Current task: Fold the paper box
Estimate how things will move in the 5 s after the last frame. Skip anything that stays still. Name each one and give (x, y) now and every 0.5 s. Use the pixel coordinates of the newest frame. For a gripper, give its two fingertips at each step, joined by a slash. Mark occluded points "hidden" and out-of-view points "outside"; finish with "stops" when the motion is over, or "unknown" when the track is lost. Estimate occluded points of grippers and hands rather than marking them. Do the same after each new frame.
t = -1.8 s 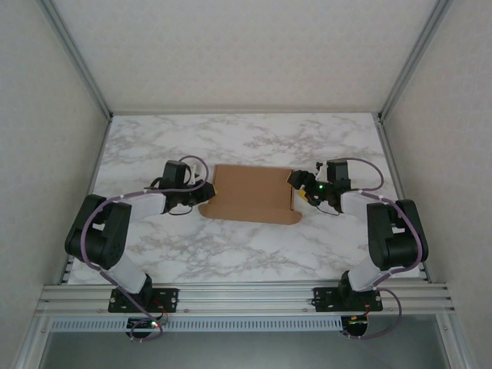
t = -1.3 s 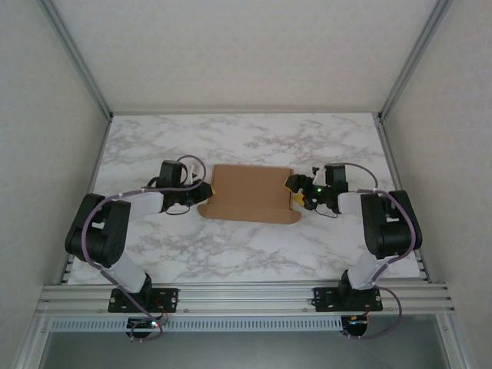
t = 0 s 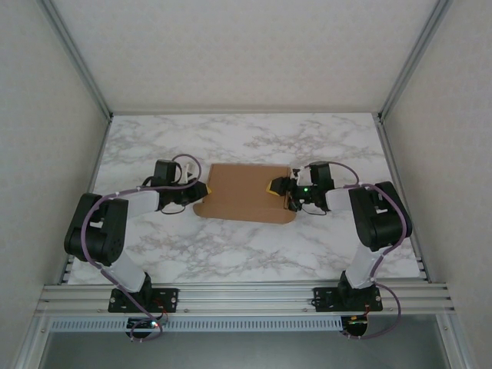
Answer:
brown cardboard box: (247, 194) (242, 193) (237, 193) (232, 192) (229, 190) (228, 186) (224, 189) (221, 195) (219, 197) stops
robot's left gripper: (206, 193)/(207, 192) (189, 190)/(198, 185) (207, 206)/(216, 192) (205, 212)/(211, 196) (207, 207)/(212, 192) (206, 203)/(210, 192) (195, 201)/(207, 191) (196, 185)/(210, 190) (203, 204)/(213, 218) stops
robot's right gripper: (267, 190)/(274, 201) (267, 190)/(273, 199) (253, 192)/(260, 200) (249, 192)/(255, 200) (245, 192)/(251, 200) (243, 190)/(248, 199) (239, 190)/(245, 198) (236, 194)/(243, 203) stops

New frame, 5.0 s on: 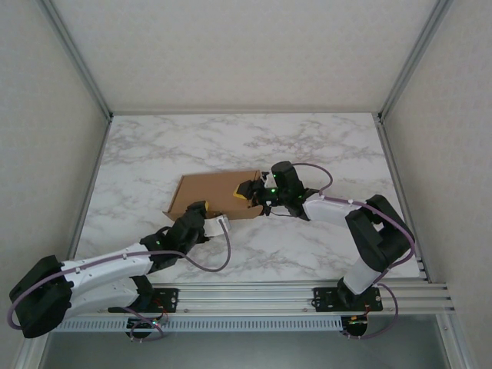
brown cardboard box: (216, 196) (215, 195) (213, 193) (213, 185) (220, 186) (225, 188) (225, 201) (225, 213) (224, 218) stops
robot's left gripper: (206, 204)/(212, 219) (207, 197)/(212, 213) (205, 192)/(211, 208) (204, 184)/(208, 195) (203, 186)/(207, 197) (219, 185)/(223, 200) (218, 208)/(220, 222) (224, 210)/(224, 224) (224, 210)/(224, 224) (224, 209)/(224, 224) (228, 201)/(229, 221)
robot's right gripper: (235, 195)/(241, 205) (235, 190)/(241, 201) (234, 190)/(239, 201) (234, 184)/(238, 196) (241, 184)/(248, 202) (282, 165)/(300, 176) (281, 177)/(298, 183) (277, 192)/(289, 195) (267, 203)/(277, 208) (264, 208)/(274, 212) (266, 204)/(274, 207)

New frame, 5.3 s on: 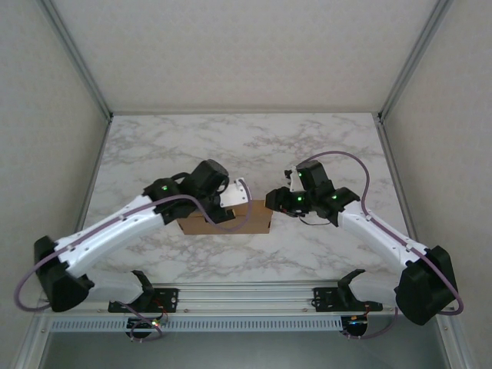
robot's left gripper: (226, 188)/(232, 210) (203, 172)/(217, 177) (168, 195)/(186, 189) (166, 212)/(184, 205) (174, 210)/(189, 202) (176, 211)/(188, 204) (172, 196)/(190, 187) (155, 185)/(177, 177) (158, 174)/(180, 168) (186, 184)/(203, 181) (161, 180)/(184, 178)
robot's right gripper: (265, 204)/(273, 207) (265, 204)/(273, 207) (265, 206)/(273, 209) (264, 206)/(273, 208) (264, 205)/(272, 207) (264, 204)/(274, 207) (268, 202)/(285, 206) (274, 195)/(293, 195) (241, 200)/(251, 184) (241, 203)/(249, 187) (256, 209)/(267, 191)

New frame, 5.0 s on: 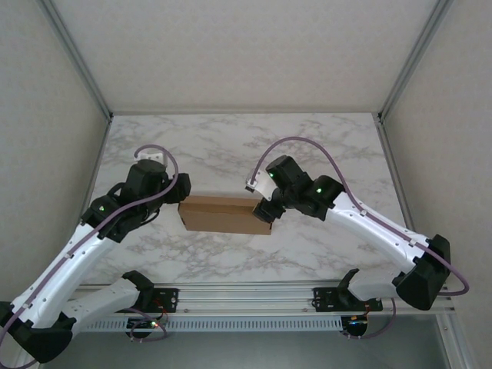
robot's left gripper: (160, 180)/(183, 178) (153, 185)/(175, 180) (163, 190)/(180, 183) (168, 189)/(182, 183) (175, 188)/(190, 183) (173, 199)/(184, 194) (185, 214)/(192, 209) (186, 217)/(193, 211) (183, 216)/(191, 210) (183, 205)/(191, 199) (210, 213)/(218, 209)
robot's right gripper: (256, 209)/(267, 191) (263, 207)/(272, 193) (262, 203)/(266, 197) (261, 196)/(265, 191) (263, 192)/(264, 190) (264, 186)/(270, 181) (251, 206)/(262, 205) (244, 207)/(250, 208) (250, 200)/(251, 200) (253, 179)/(255, 178) (242, 184)/(244, 183)

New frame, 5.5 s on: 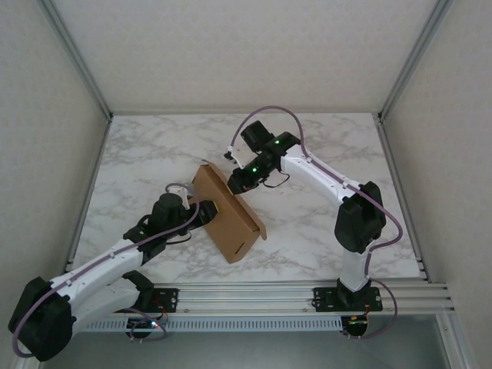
brown cardboard box: (227, 212) (216, 218) (211, 221) (207, 223) (209, 220) (212, 217) (209, 217) (207, 218) (208, 220) (218, 212) (232, 214)
robot's left gripper: (208, 209)/(216, 206) (197, 226)/(204, 222) (190, 232)/(196, 227) (188, 233)/(195, 228) (189, 231)/(196, 226) (186, 231)/(192, 226) (187, 233)/(194, 229) (188, 229)/(194, 225) (190, 224)/(196, 220) (182, 215)/(188, 211) (154, 186)/(163, 180)
robot's right gripper: (231, 192)/(233, 191) (220, 201)/(222, 201) (206, 211)/(208, 210) (198, 213)/(201, 211) (195, 213)/(200, 209) (198, 208)/(210, 198) (213, 194)/(235, 187) (197, 203)/(219, 194) (196, 217)/(216, 204) (210, 211)/(220, 200) (232, 215)/(234, 197)

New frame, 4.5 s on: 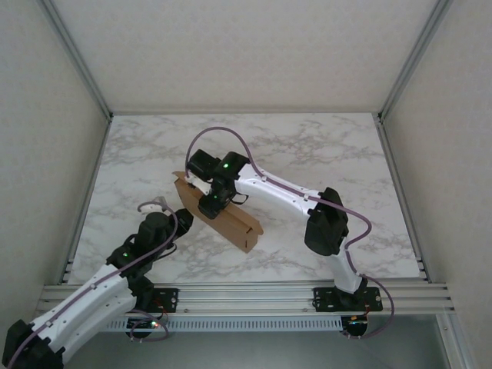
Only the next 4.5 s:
brown cardboard box: (218, 212) (232, 214) (239, 214) (248, 205) (253, 194) stops
robot's left gripper: (182, 216)/(188, 211) (154, 186)/(163, 180) (158, 183)/(169, 178) (158, 183)/(170, 178) (159, 183)/(174, 178) (161, 176)/(178, 173) (172, 168)/(189, 175) (183, 180)/(196, 193) (190, 182)/(200, 193) (196, 176)/(203, 185)
robot's right gripper: (210, 212)/(220, 200) (232, 215)/(234, 197) (244, 219)/(239, 203) (255, 204)/(253, 189) (257, 198)/(255, 179) (254, 194)/(253, 170) (256, 167)/(267, 144) (278, 177)/(290, 160) (287, 185)/(300, 169) (290, 186)/(302, 172)

